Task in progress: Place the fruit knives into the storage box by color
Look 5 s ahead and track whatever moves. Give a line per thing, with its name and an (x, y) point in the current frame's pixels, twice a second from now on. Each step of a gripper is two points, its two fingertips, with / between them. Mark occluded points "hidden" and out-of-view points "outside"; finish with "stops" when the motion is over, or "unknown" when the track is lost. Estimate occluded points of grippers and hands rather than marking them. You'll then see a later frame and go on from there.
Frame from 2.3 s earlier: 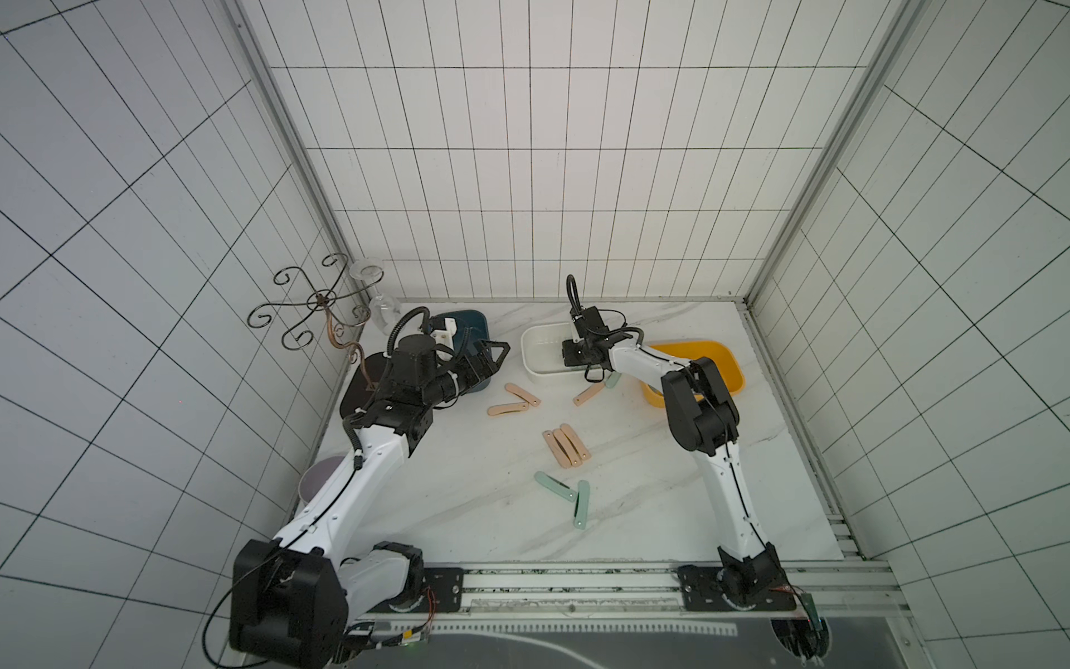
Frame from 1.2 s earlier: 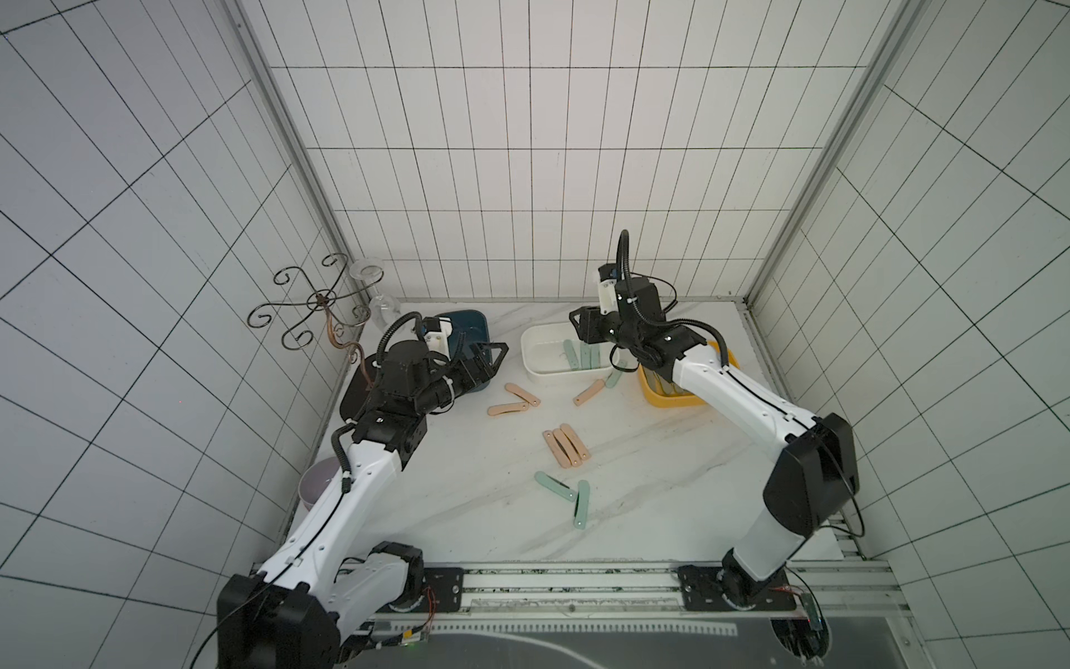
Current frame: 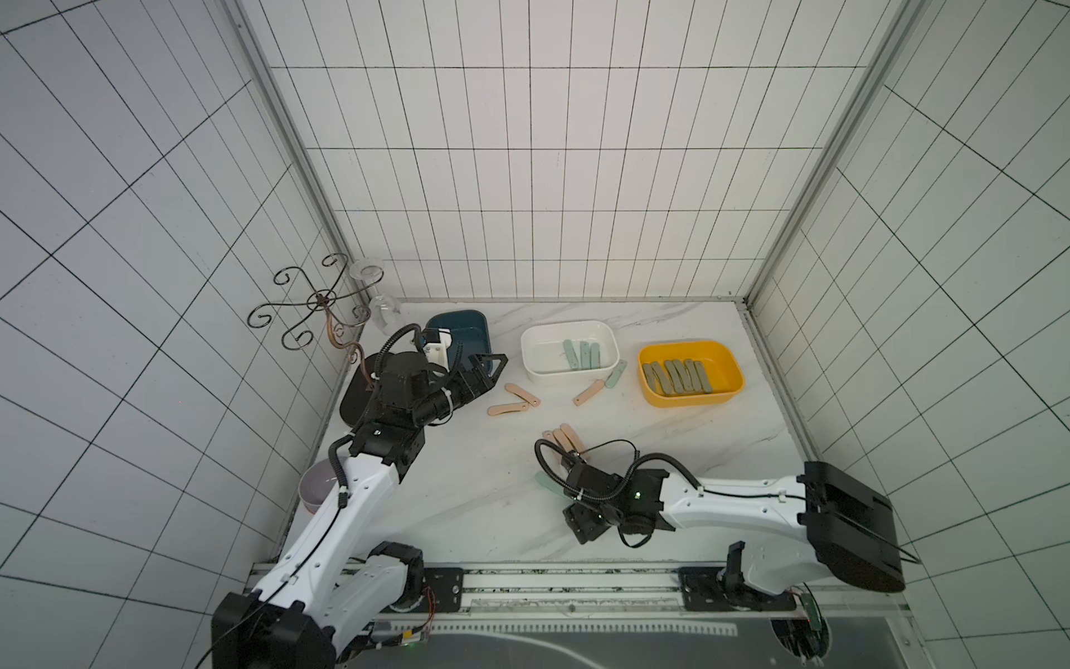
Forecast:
mint green folding knife: hidden hidden (590, 498) (592, 496) (594, 477) (597, 416) (573, 341) (557, 343) (555, 349) stops
robot's right gripper: (569, 522)/(596, 502) (578, 513)/(601, 497) (592, 499)/(612, 488) (589, 495)/(600, 489) (595, 494)/(604, 488) (594, 417)/(604, 414) (569, 342)/(578, 341) (554, 344)/(563, 344) (553, 343)/(561, 343) (554, 345)/(563, 346) (554, 352)/(564, 352)

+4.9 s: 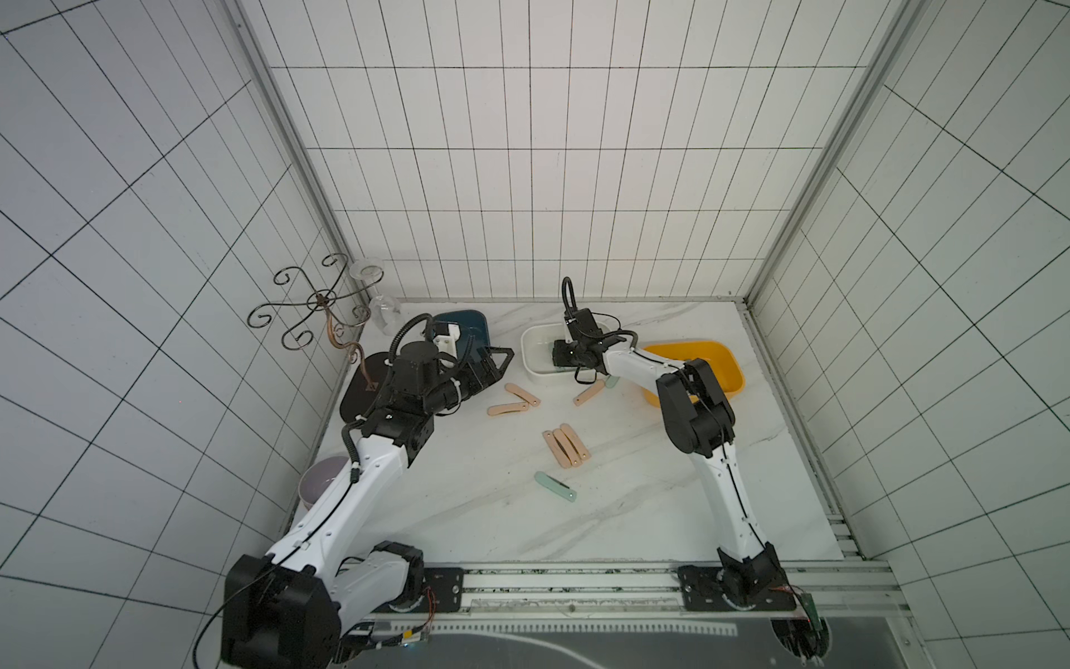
mint green folding knife: (555, 485) (555, 485) (555, 485) (555, 485) (555, 485) (555, 485) hidden hidden hidden (577, 423) (568, 348)
robot's left gripper: (487, 369)/(512, 352) (487, 368)/(512, 352) (478, 376)/(504, 361) (466, 386)/(493, 370) (464, 387)/(491, 371) (465, 387)/(491, 372) (465, 388)/(492, 372) (465, 387)/(492, 371) (466, 386)/(492, 370) (468, 385)/(493, 369) (471, 377)/(497, 360)
robot's right gripper: (554, 352)/(564, 353) (548, 333)/(561, 334) (545, 355)/(568, 350) (552, 460)/(575, 447) (554, 493)/(578, 478) (550, 509)/(566, 494) (541, 503)/(555, 489) (546, 496)/(554, 489) (555, 494)/(562, 487) (572, 432)/(581, 428) (564, 353)/(573, 352)

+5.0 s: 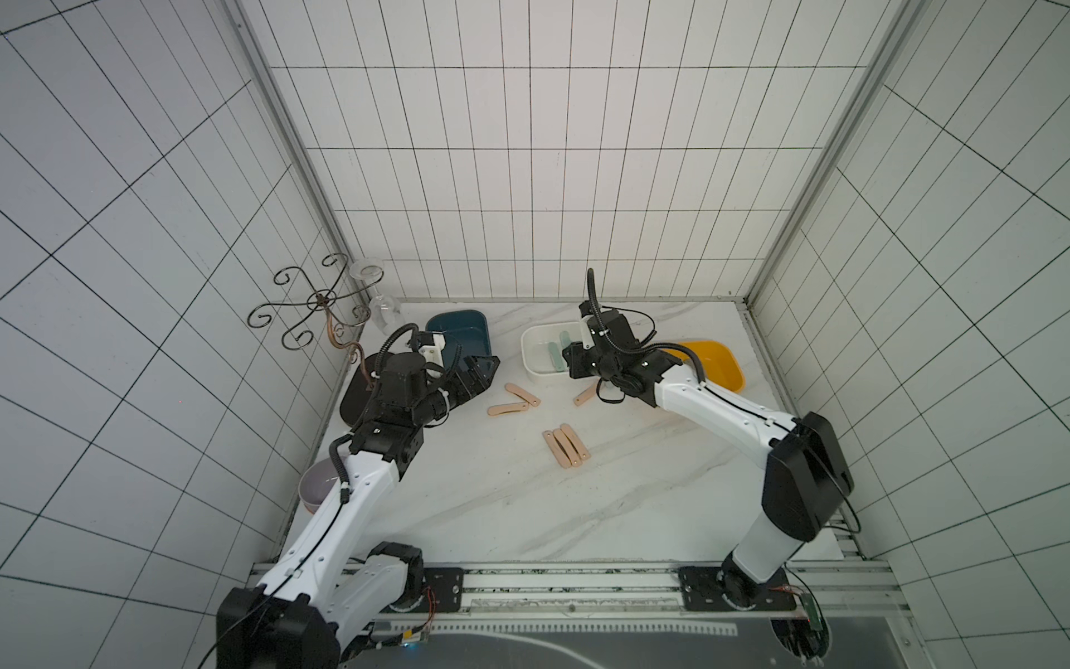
mint green folding knife: (568, 348) (550, 348) (547, 352) stops
robot's left gripper: (471, 377)/(497, 360) (477, 374)/(503, 357) (478, 372)/(504, 355) (481, 372)/(507, 356) (481, 372)/(507, 356) (484, 370)/(510, 354) (489, 371)/(515, 356) stops
robot's right gripper: (564, 353)/(573, 352) (548, 351)/(556, 350) (542, 350)/(549, 350) (541, 356)/(549, 356) (538, 345)/(551, 345) (583, 308)/(598, 310) (608, 375)/(621, 377) (630, 395)/(642, 398) (670, 413)/(683, 420) (680, 420)/(692, 428) (679, 400)/(691, 408)

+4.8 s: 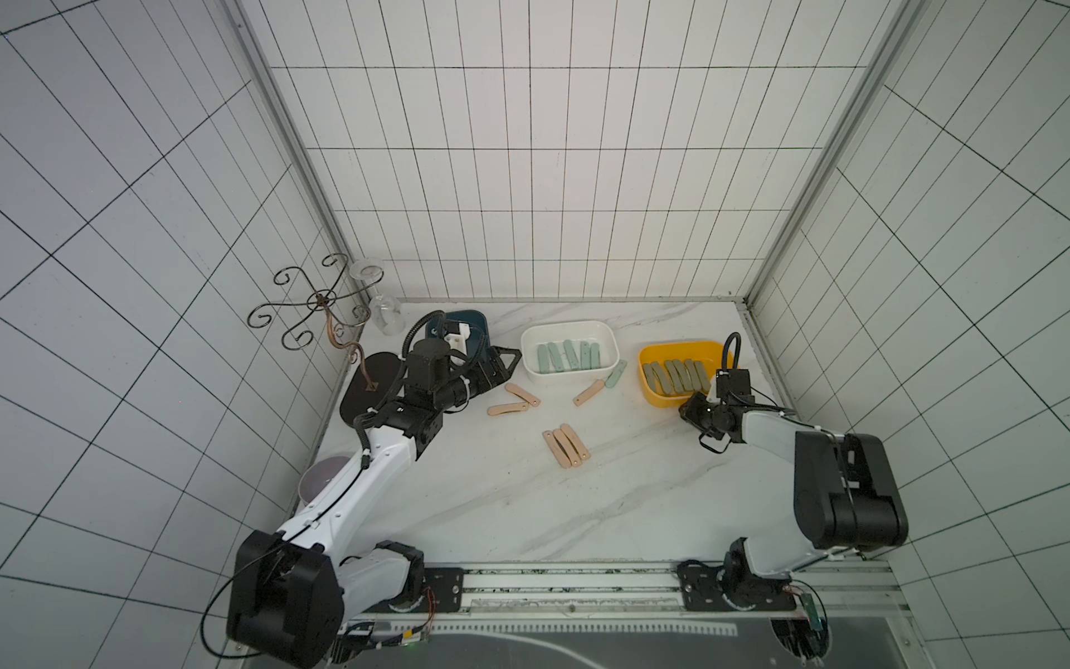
robot's right gripper: (680, 409)/(691, 417) (679, 389)/(690, 397) (688, 384)/(698, 392) (649, 368)/(660, 374) (623, 380)/(633, 385) (606, 364)/(615, 368) (605, 366)/(623, 372) (602, 370)/(620, 373) (611, 371)/(622, 371) stops

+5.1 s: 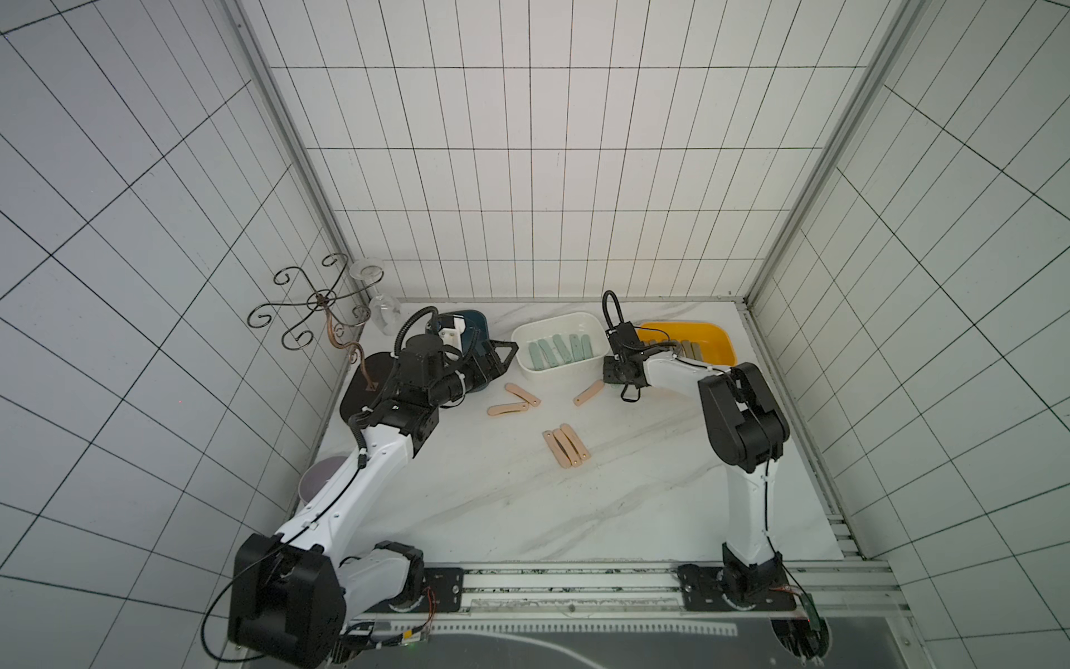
mint green folding knife: hidden hidden hidden hidden (598, 326) (576, 327) (570, 339) stops
robot's right gripper: (612, 371)/(625, 372) (614, 371)/(623, 371) (621, 372)/(630, 373) (627, 356)/(635, 357) (590, 324)/(598, 324) (569, 326)/(577, 325) (561, 337)/(568, 336) (561, 341)/(570, 339) (559, 340)/(572, 337) (576, 288)/(593, 286) (624, 322)/(642, 325)

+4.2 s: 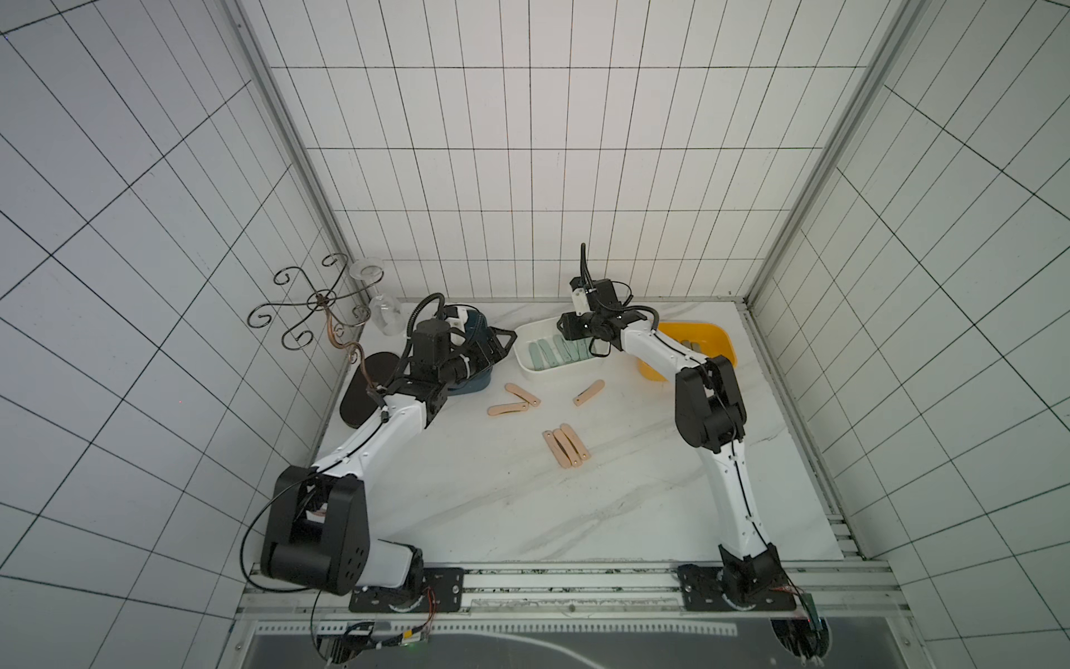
mint green folding knife: (560, 348) (560, 348) (560, 348) (560, 348) (560, 348) (561, 347) (564, 346) (582, 344) stops
mint green folding knife: (548, 353) (548, 353) (548, 353) (548, 353) (548, 353) (550, 352) (553, 351) (571, 347) stops
mint green folding knife: (535, 356) (535, 356) (535, 356) (535, 356) (535, 356) (536, 356) (539, 355) (557, 349) stops
mint green folding knife: (570, 346) (570, 346) (570, 346) (570, 346) (570, 346) (571, 346) (574, 345) (593, 342) stops
white storage box: (562, 343) (562, 343) (562, 343) (562, 343) (562, 343) (563, 342) (566, 341) (584, 339) stops
robot's left gripper: (492, 352)/(515, 335) (505, 354)/(531, 339) (500, 365)/(529, 350) (494, 361)/(524, 348) (503, 351)/(534, 340) (508, 347)/(539, 335) (519, 349)/(550, 338) (544, 339)/(574, 330) (545, 338)/(575, 329) (480, 311)/(511, 298) (476, 325)/(509, 316)
robot's right gripper: (557, 325)/(572, 322) (603, 300)/(620, 301) (633, 328)/(652, 331) (645, 339)/(666, 344) (658, 335)/(679, 341) (659, 337)/(680, 344) (661, 339)/(681, 346) (661, 345)/(681, 352) stops

